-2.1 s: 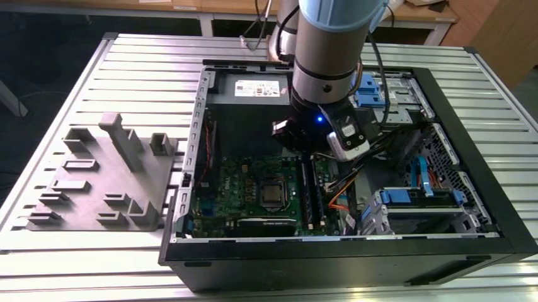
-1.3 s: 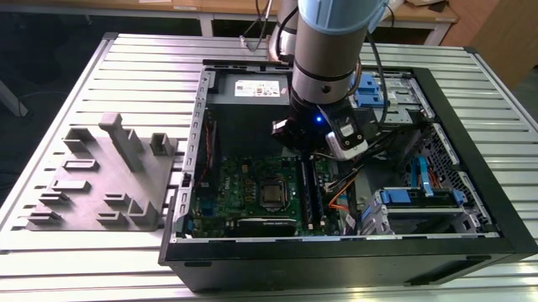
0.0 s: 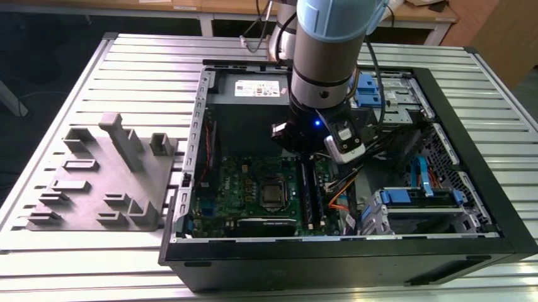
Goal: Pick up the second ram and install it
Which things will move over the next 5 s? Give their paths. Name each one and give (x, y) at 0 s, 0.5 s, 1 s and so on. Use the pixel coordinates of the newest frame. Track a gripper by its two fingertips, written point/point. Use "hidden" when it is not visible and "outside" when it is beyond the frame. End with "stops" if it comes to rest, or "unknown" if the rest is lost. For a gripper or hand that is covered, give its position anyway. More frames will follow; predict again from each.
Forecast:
gripper: (306, 164)/(306, 164) (306, 164)/(306, 164) (306, 165)/(306, 165) (306, 164)/(306, 164) (307, 161)/(307, 161) (307, 160)/(307, 160) (307, 161)/(307, 161) (308, 165)/(308, 165) (308, 171)/(308, 171) (309, 176)/(309, 176) (310, 181)/(310, 181)

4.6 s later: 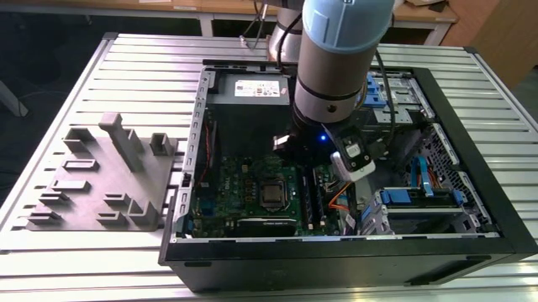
gripper: (309, 177)/(309, 177) (310, 182)/(310, 182) (311, 186)/(311, 186) (311, 191)/(311, 191) (312, 195)/(312, 195) (312, 198)/(312, 198) (312, 200)/(312, 200) stops

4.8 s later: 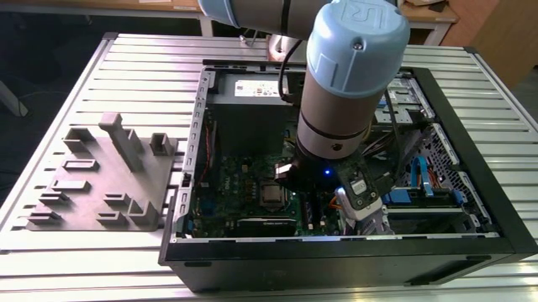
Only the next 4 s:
gripper: (312, 203)/(312, 203) (312, 203)/(312, 203) (312, 203)/(312, 203) (312, 202)/(312, 202) (314, 198)/(314, 198) (315, 195)/(315, 195) (315, 194)/(315, 194) (314, 190)/(314, 190) (312, 185)/(312, 185)

